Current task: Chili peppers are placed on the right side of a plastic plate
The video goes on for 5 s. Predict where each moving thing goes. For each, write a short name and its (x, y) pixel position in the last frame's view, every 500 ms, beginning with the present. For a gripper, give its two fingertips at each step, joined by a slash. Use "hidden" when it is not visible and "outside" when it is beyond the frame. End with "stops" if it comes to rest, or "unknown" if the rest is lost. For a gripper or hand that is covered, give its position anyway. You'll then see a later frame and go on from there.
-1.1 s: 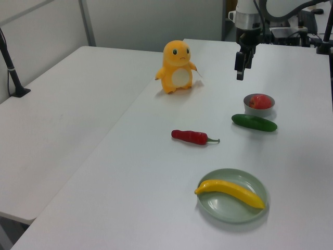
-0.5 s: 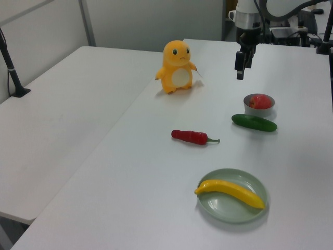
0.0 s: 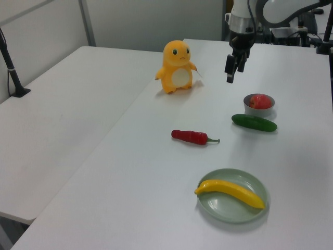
red chili pepper: (193, 137) (193, 137) (193, 137) (193, 137) (193, 137) (193, 133) (197, 116) (217, 128) (233, 147) (238, 158) (240, 164)
gripper: (240, 73)/(230, 83) (221, 75)/(209, 83) (203, 99)/(190, 109) (201, 120)/(189, 133) (197, 134)/(187, 146) (192, 134)/(187, 140) (197, 115)/(192, 120) (216, 124)/(213, 130) (233, 150)/(231, 157) (237, 150)/(234, 163) (236, 142)/(231, 161)

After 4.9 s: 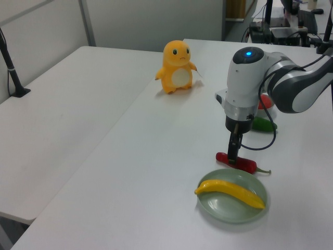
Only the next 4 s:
gripper: (237, 144)/(232, 163) (234, 118)/(224, 134) (239, 91)/(227, 105) (243, 80)/(229, 91) (244, 81)/(229, 90) (244, 83)/(229, 92) (244, 85)/(234, 96) (245, 85)/(240, 97) (246, 83)/(242, 95)

